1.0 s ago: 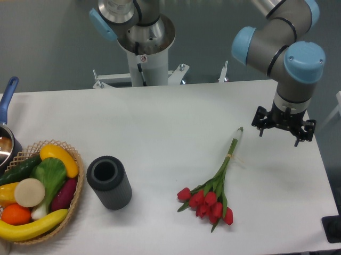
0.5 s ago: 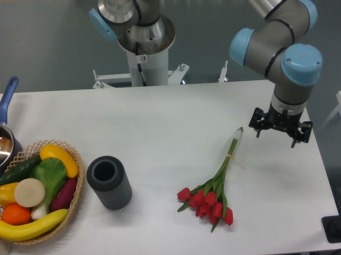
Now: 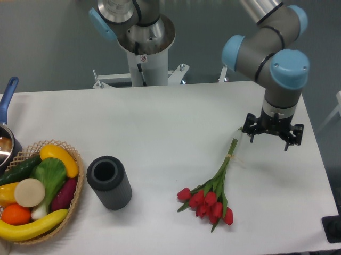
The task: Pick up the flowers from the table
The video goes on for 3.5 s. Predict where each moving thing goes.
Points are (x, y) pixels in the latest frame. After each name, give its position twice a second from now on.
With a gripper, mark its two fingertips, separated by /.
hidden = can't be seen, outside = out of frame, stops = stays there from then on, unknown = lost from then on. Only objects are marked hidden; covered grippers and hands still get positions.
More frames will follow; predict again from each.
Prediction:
bouquet of red tulips: (215, 187) (215, 187) (215, 187) (215, 187) (215, 187) (214, 187) (221, 184) (231, 181)
gripper: (285, 148)/(254, 140) (267, 150)/(237, 144) (235, 159)/(209, 148) (227, 166)/(202, 154) (232, 172)/(206, 161) (218, 172)/(216, 171) (222, 172)/(222, 172) (253, 158)/(253, 158)

